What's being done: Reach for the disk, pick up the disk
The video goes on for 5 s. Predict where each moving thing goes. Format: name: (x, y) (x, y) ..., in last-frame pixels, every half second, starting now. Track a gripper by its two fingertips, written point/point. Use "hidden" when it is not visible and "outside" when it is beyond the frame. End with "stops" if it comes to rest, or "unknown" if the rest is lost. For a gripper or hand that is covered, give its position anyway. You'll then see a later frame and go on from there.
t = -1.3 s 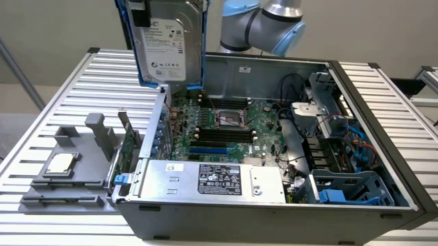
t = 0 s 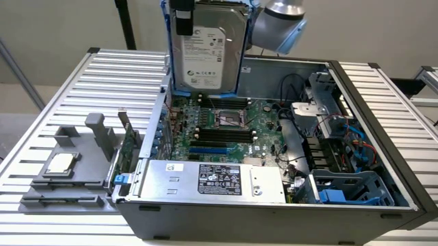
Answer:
hard disk in blue caddy: (207, 47) (224, 51) (241, 54) (257, 57) (276, 61) (293, 65) (310, 69) (327, 75) (342, 82) (358, 89) (373, 97)
robot gripper: (184, 34)/(185, 27) (202, 38)/(203, 30) (219, 42)/(220, 34) (237, 46)/(237, 38) (257, 50)/(256, 42) (274, 54)/(273, 45) (294, 59)/(292, 50) (313, 64)/(310, 55) (331, 72)/(328, 62) (350, 79)/(346, 69) (369, 86)/(364, 76)

